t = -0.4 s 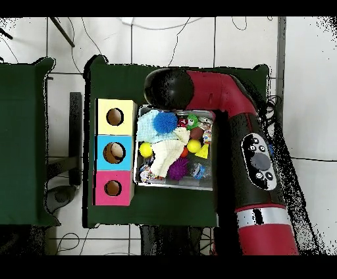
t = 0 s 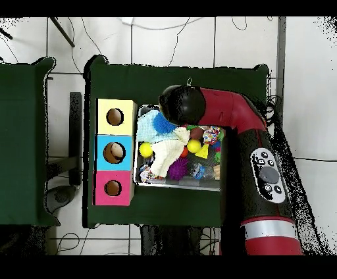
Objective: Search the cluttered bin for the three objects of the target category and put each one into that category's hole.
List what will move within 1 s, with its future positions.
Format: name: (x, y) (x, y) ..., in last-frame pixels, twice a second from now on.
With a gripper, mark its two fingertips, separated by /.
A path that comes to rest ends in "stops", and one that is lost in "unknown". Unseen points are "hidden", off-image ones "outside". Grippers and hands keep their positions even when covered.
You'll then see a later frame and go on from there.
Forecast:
gripper: (174, 99)/(185, 95) (166, 81)/(177, 76) (144, 79)/(157, 74)

